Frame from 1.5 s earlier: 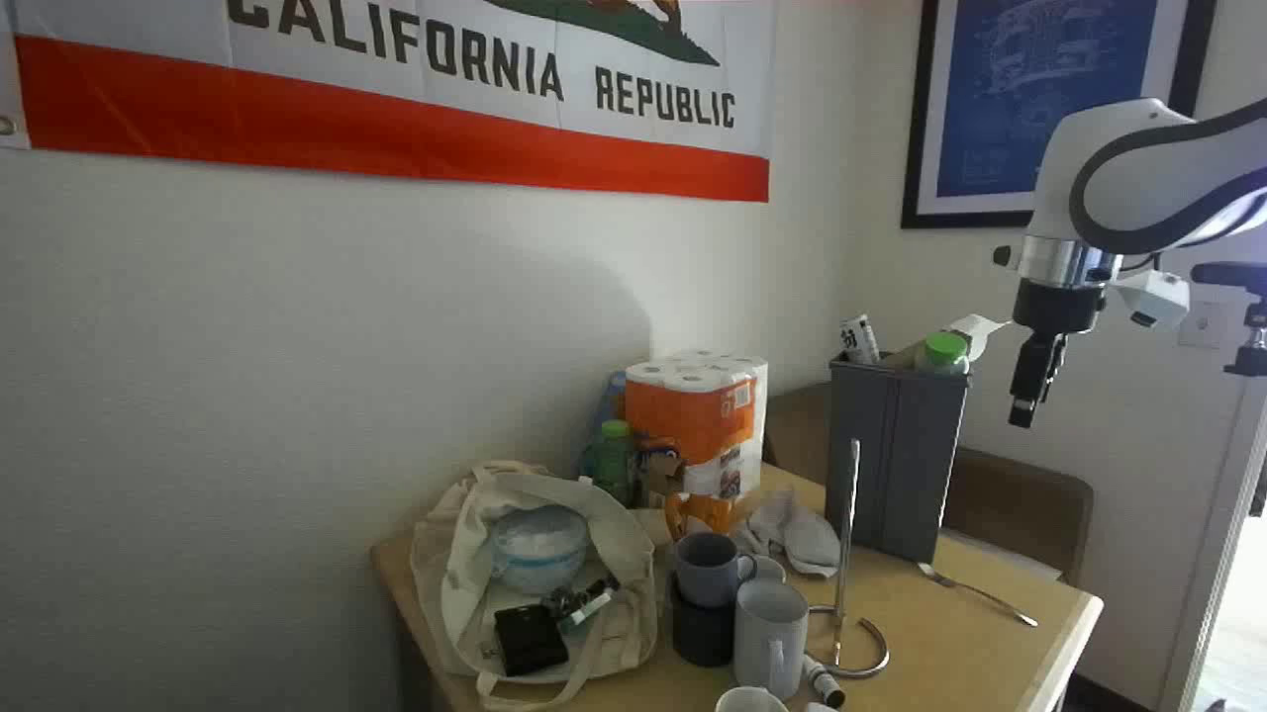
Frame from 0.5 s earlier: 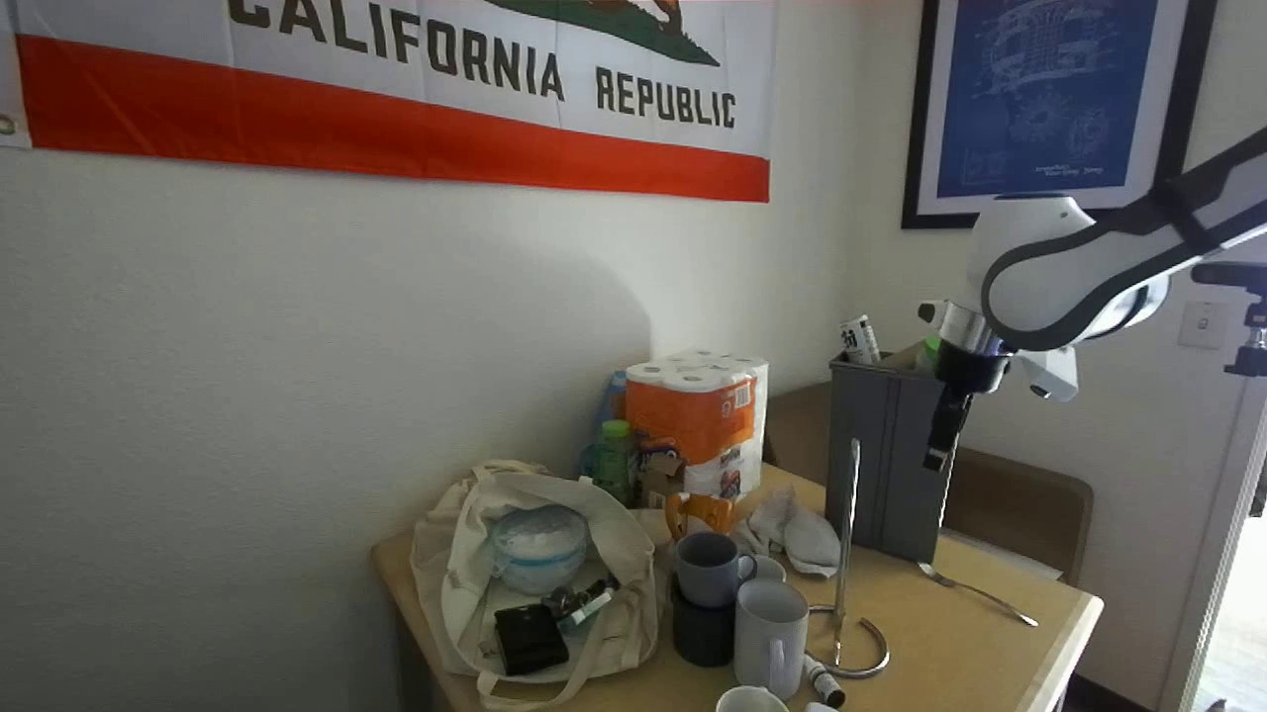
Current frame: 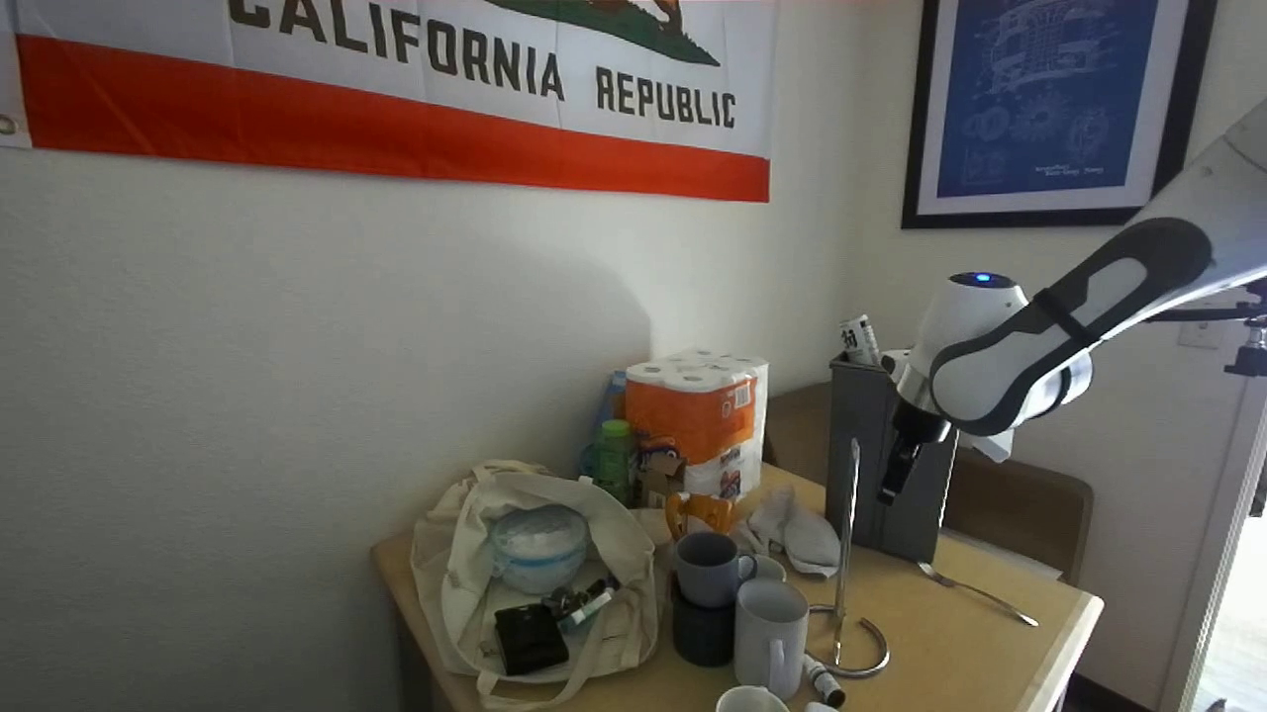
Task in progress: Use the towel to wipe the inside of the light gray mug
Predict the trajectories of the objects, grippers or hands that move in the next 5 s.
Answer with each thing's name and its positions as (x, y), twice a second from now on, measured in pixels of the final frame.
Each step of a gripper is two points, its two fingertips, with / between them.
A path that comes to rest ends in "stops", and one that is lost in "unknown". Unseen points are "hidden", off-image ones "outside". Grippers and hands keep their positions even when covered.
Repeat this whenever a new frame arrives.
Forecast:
white towel with dark stripes: (788, 534) (788, 534) (788, 534) (788, 534) (787, 534) (783, 533) (779, 532) (774, 530) (786, 532) (804, 526) (834, 521)
gripper: (898, 467)/(886, 500) (888, 477)/(876, 510) (874, 509)/(864, 543) (858, 524)/(850, 556) (831, 529)/(822, 559) (810, 543)/(804, 562) (796, 549)/(795, 554) (783, 541)/(782, 545) (806, 532)/(804, 537) (830, 520)/(829, 525) (855, 499)/(853, 503)

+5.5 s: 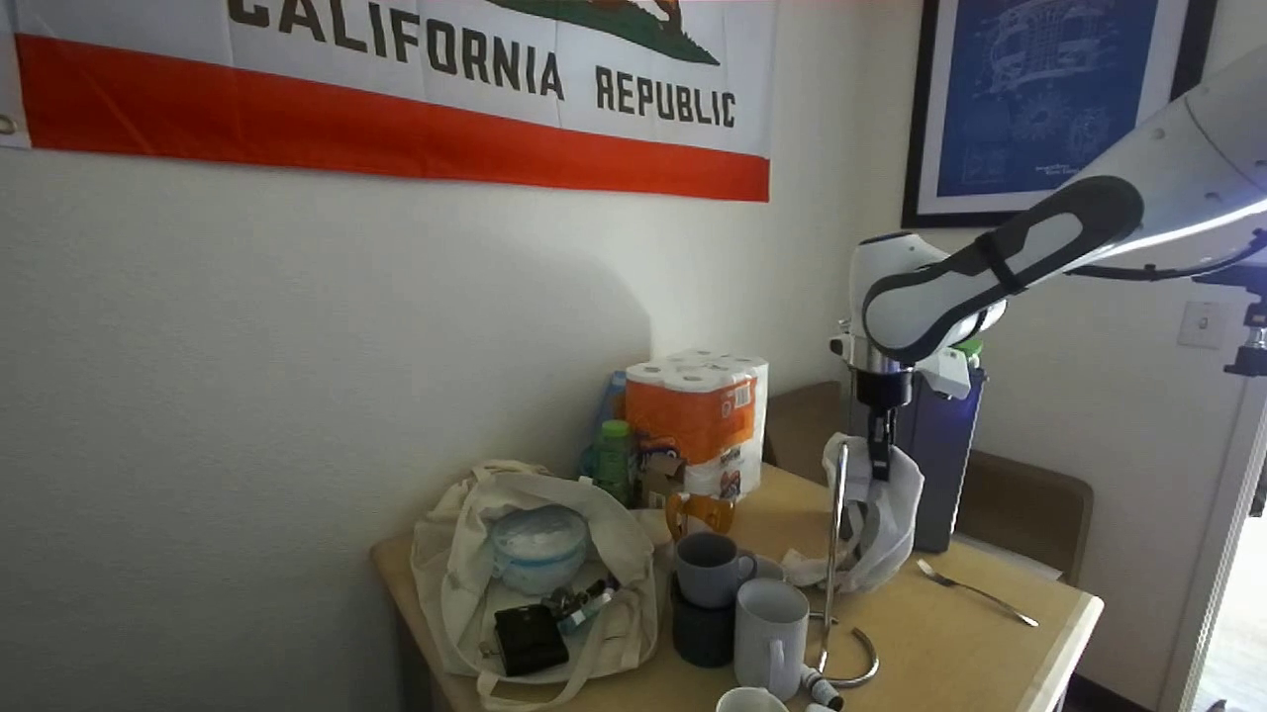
white towel with dark stripes: (863, 516) (876, 507) (877, 498) (873, 504) (875, 509) (850, 526) (818, 554) (809, 573) (807, 589) (806, 603) (804, 603)
gripper: (881, 474)/(880, 478) (885, 455)/(886, 457) (881, 440)/(883, 442) (865, 442)/(869, 444) (869, 443)/(873, 444) (841, 470)/(847, 471) (798, 504)/(804, 505) (747, 506)/(752, 510) (752, 530)/(757, 534) (769, 561)/(774, 565) (765, 561)/(770, 566)

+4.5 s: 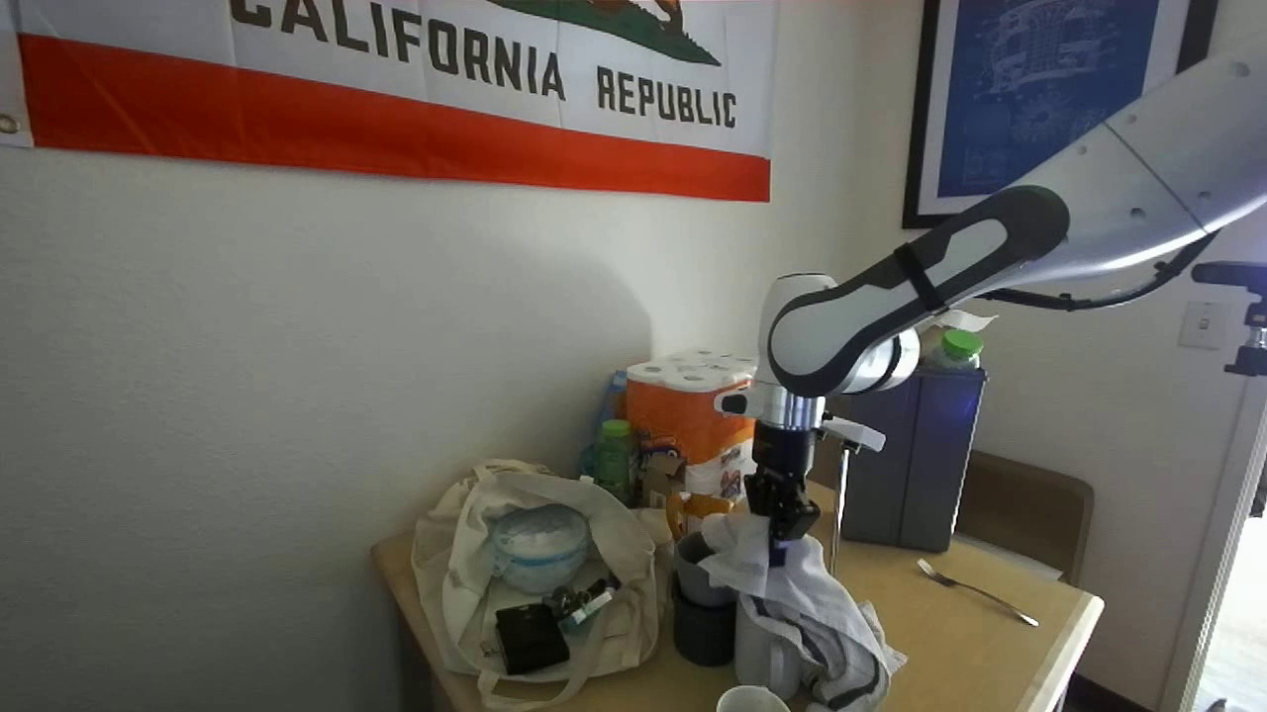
gripper: (768, 559)/(773, 563) (765, 561)/(770, 566) (764, 560)/(769, 564) (752, 558)/(757, 562) (746, 568)/(750, 573) (756, 603)/(761, 608) (759, 605)/(764, 610) (764, 620)/(769, 625) (767, 628)/(772, 633) stops

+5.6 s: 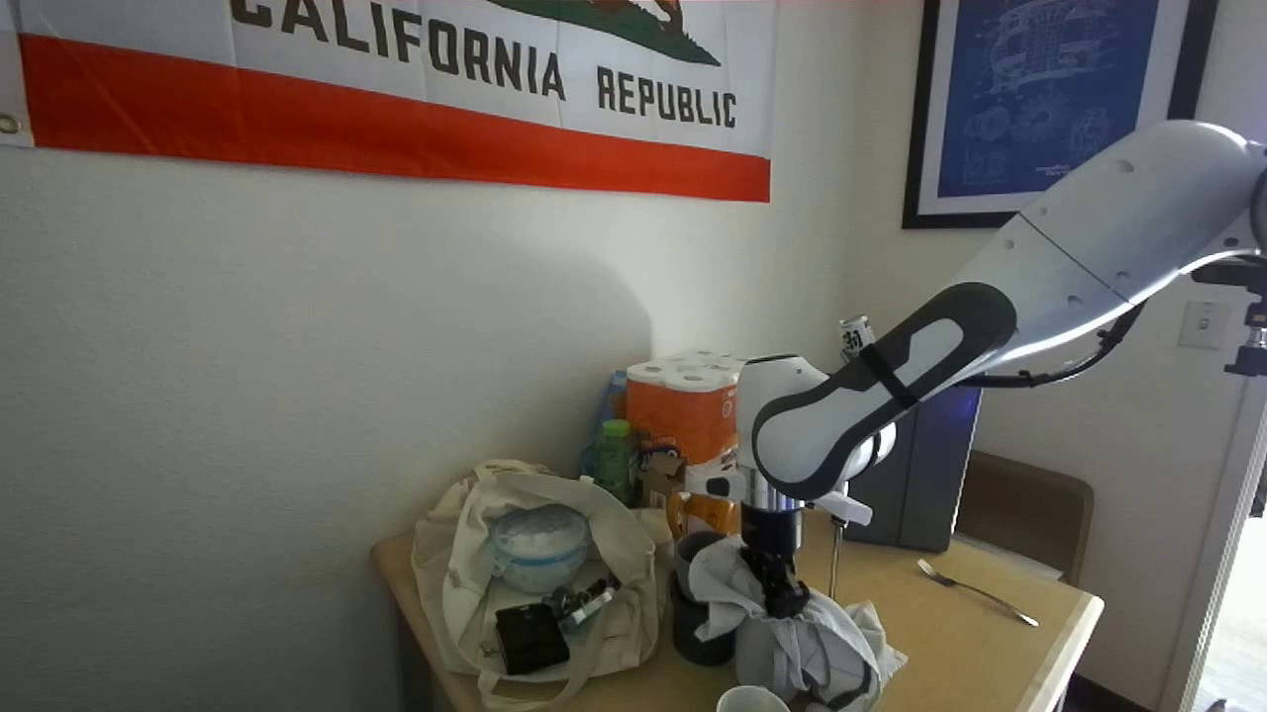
white towel with dark stripes: (796, 625) (794, 623) (792, 619) (792, 619) (792, 619) (792, 619) (791, 615) (789, 600) (788, 571) (785, 542) (771, 520)
gripper: (768, 635)/(773, 640) (766, 629)/(771, 634) (762, 612)/(766, 617) (766, 613)/(770, 618) (764, 613)/(768, 617) (763, 611)/(767, 616) (764, 611)/(768, 616) (753, 577)/(756, 581) (747, 517)/(750, 520) (735, 456)/(737, 459) (733, 405)/(733, 408)

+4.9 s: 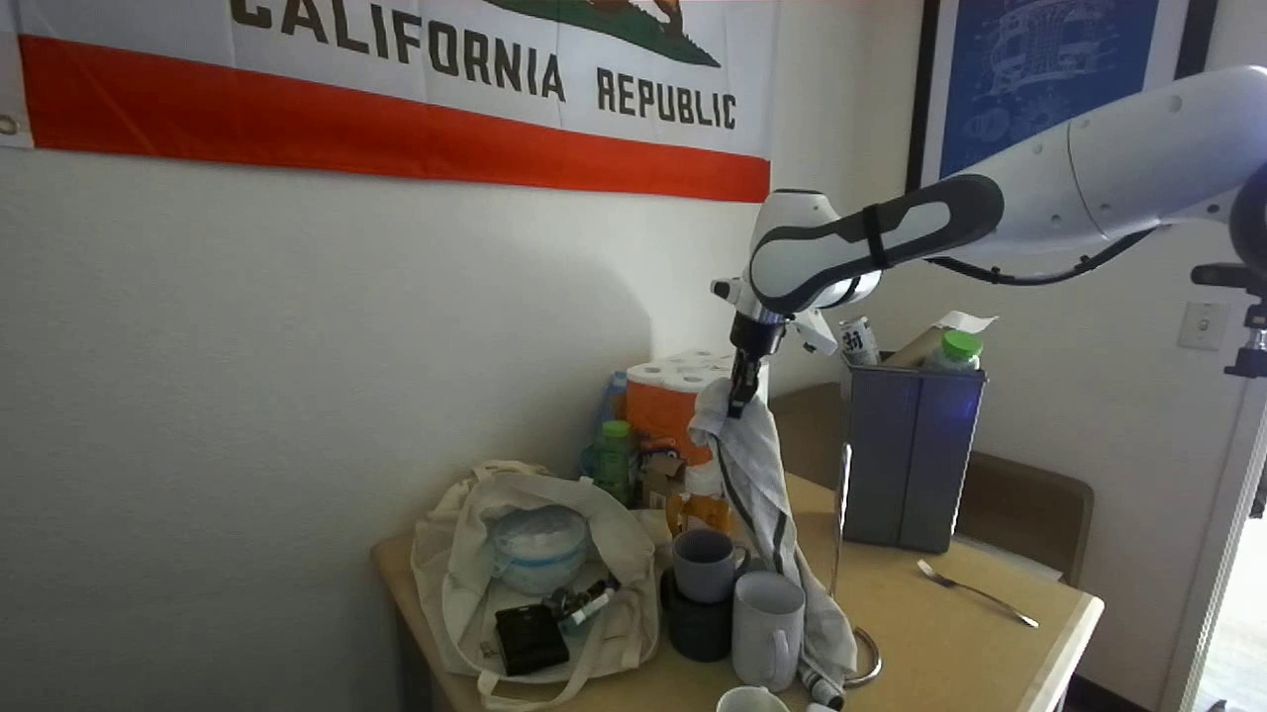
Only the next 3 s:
white towel with dark stripes: (770, 524) (774, 496) (779, 512) (785, 530) (790, 546) stops
gripper: (732, 411)/(732, 414) (757, 388)/(756, 392) (793, 432)/(792, 437) (796, 445)/(790, 470) (786, 421)/(776, 461) (759, 398)/(749, 432) (761, 397)/(759, 421)

